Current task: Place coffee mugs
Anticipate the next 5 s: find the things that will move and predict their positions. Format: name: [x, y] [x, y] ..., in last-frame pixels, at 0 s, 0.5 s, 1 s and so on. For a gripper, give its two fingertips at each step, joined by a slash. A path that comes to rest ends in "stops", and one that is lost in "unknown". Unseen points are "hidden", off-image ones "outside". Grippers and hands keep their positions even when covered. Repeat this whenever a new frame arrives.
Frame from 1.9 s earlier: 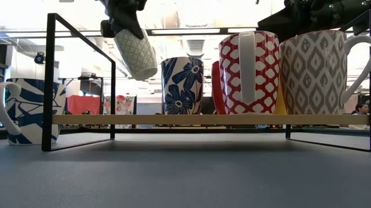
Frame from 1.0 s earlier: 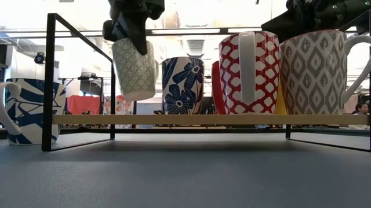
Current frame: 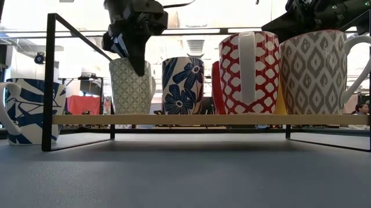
blue and white leaf-patterned mug: [33, 111] [33, 111] [33, 111] [33, 111] [33, 111] [33, 111] [33, 111] [33, 111] [32, 111] [28, 110] [65, 62]
robot's left gripper: [141, 75]/[142, 75] [144, 73]/[145, 72] [150, 63]/[154, 60] [131, 54]/[134, 51] [95, 29]/[97, 27] [43, 61]/[43, 55] [31, 81]/[22, 77] [16, 76]/[1, 72] [16, 93]/outside [14, 91]/[12, 91] [61, 48]/[61, 48]

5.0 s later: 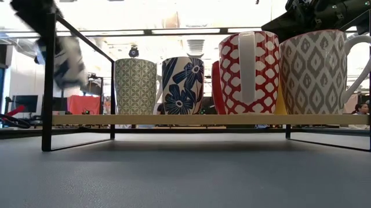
blue and white leaf-patterned mug: [65, 62] [101, 27] [126, 12] [143, 8] [145, 23] [154, 39] [170, 53] [181, 70] [184, 75] stops
robot's left gripper: [61, 48]/[61, 48] [100, 15]/[100, 15] outside outside outside [151, 4]/[151, 3] [170, 29]/[170, 28] [184, 43]/[185, 41] [193, 53]/[193, 52] [190, 31]/[192, 27] outside

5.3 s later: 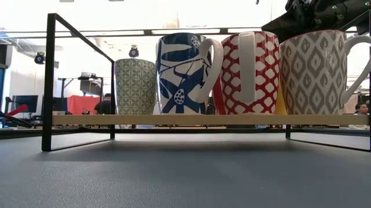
orange swirl-patterned mug: hidden hidden hidden hidden hidden [52, 46] [83, 54] [115, 61] [109, 71] [109, 74] [110, 74]
robot's left gripper: outside outside outside outside outside outside [128, 18]/[129, 17] [131, 32]/[132, 32] [126, 45]/[126, 45] [125, 51]/[127, 50] [138, 27]/[141, 24]

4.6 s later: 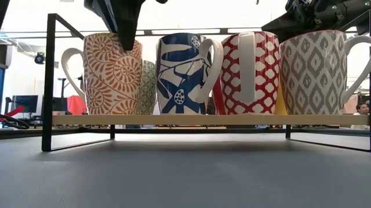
robot's left gripper: [126, 51]/[129, 49] [136, 21]/[138, 18] [99, 14]/[99, 11] [77, 25]/[76, 22] [73, 30]/[72, 26] [83, 27]/[82, 22] [88, 34]/[87, 29] [89, 41]/[88, 37] [90, 45]/[89, 41] stops
robot's right gripper: [261, 37]/[260, 41] [261, 37]/[260, 41] [261, 37]/[260, 41] [261, 37]/[260, 41] [261, 37]/[260, 41] [261, 38]/[260, 41] [261, 38]/[260, 41] [261, 38]/[260, 41] [261, 38]/[260, 41] [261, 38]/[260, 41] [269, 12]/[268, 15]

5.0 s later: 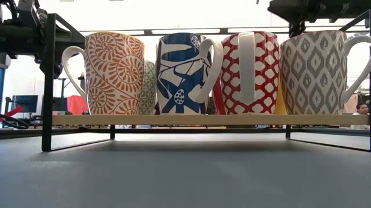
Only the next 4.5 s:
robot's right gripper: [269, 12]/[268, 15] [286, 4]/[285, 7] [293, 6]/[293, 8] [299, 7]/[299, 8] [287, 18]/[287, 19] [280, 26]/[280, 27] [282, 24]/[282, 26] [282, 24]/[282, 25] [288, 17]/[288, 19] [296, 10]/[295, 12]

